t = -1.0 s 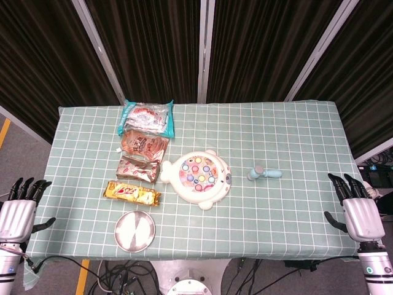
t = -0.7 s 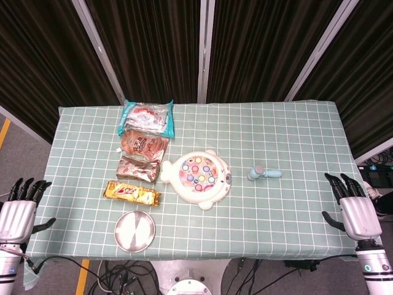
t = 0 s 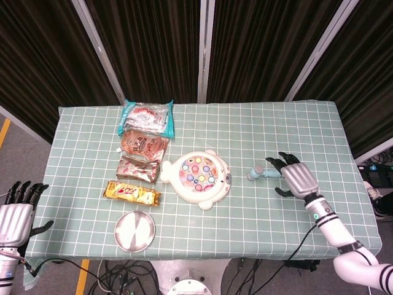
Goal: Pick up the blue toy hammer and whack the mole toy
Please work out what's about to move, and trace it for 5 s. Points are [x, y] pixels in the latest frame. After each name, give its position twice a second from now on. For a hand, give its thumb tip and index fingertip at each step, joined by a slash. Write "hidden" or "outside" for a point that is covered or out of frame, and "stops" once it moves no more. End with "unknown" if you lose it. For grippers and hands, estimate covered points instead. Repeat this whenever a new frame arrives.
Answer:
blue toy hammer: [263, 173] [263, 173] [263, 173] [263, 173] [263, 173] [263, 173] [261, 171] [251, 169] [224, 171] [220, 169] [213, 172]
left robot hand: [53, 222]/[48, 185] [53, 222]/[48, 186] [53, 222]/[49, 186] [52, 223]/[48, 187] [52, 223]/[48, 187] [52, 223]/[48, 188] [52, 225]/[48, 188] [51, 225]/[48, 189] [51, 226]/[47, 190] stops
right robot hand: [276, 189]/[266, 159] [265, 178]/[259, 164] [263, 178]/[260, 166] [261, 177]/[259, 166] [261, 176]/[260, 166] [261, 176]/[260, 166] [259, 174]/[258, 164] [250, 173]/[247, 163] [224, 175]/[219, 165] [220, 172]/[214, 162] [212, 176]/[207, 166]

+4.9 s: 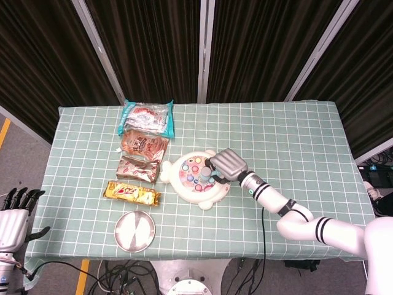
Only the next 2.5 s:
blue toy hammer: [214, 173] [208, 172] [200, 173] [235, 167] [251, 170] [254, 173]
right robot hand: [213, 176]/[208, 167] [208, 175]/[202, 166] [201, 175]/[193, 166] [235, 170]/[230, 160] [249, 173]/[247, 163] [251, 176]/[246, 165]

